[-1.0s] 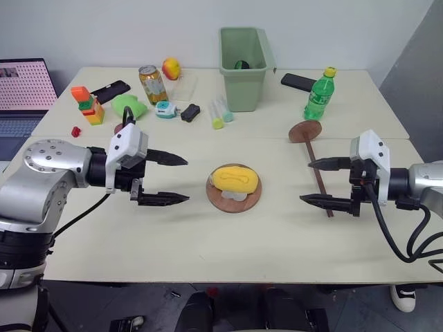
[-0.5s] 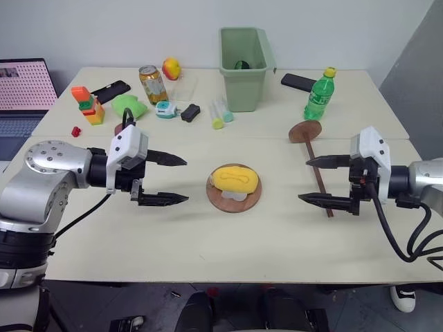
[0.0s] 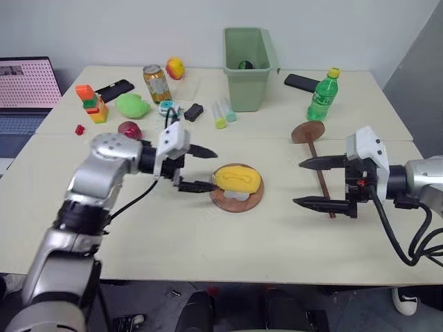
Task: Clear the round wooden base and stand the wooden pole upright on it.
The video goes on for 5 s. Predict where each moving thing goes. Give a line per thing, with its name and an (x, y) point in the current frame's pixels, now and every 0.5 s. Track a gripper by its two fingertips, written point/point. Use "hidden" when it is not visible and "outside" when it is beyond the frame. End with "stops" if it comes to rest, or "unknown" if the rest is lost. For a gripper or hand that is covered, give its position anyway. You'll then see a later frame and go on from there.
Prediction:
yellow plush toy: (235, 181) (243, 176) (215, 157) (156, 151) (133, 150) (143, 154) (146, 158) stops
wooden pole with disc top: (311, 154) (311, 154) (311, 154) (311, 154) (311, 154) (309, 153) (306, 152) (303, 130) (296, 75) (251, 87) (219, 112)
left gripper: (218, 156)/(217, 187) (246, 168)/(251, 189) (219, 154)/(222, 167) (158, 148)/(168, 159) (127, 142)/(142, 145) (142, 145)/(155, 165) (184, 162)/(181, 198) (198, 161)/(192, 198) (194, 167)/(191, 201) (190, 173)/(189, 207) (186, 180)/(188, 213)
right gripper: (298, 165)/(292, 200) (293, 162)/(287, 199) (291, 161)/(285, 199) (284, 160)/(277, 196) (285, 160)/(277, 195) (297, 158)/(285, 185) (314, 152)/(298, 167) (307, 138)/(296, 147) (289, 95)/(284, 101) (243, 109)/(238, 113) (214, 133)/(208, 138)

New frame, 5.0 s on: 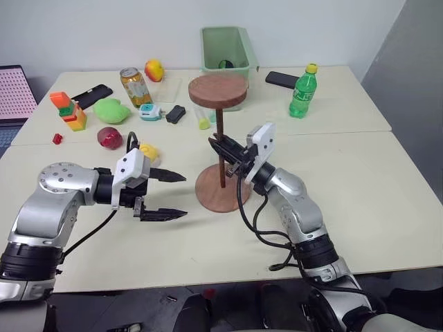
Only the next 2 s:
wooden pole with disc top: (219, 112) (218, 118) (220, 127) (220, 130) (217, 127)
right gripper: (214, 133)/(208, 138) (213, 138)/(208, 144) (215, 145)/(211, 150) (215, 147)/(211, 152) (226, 160)/(213, 174)

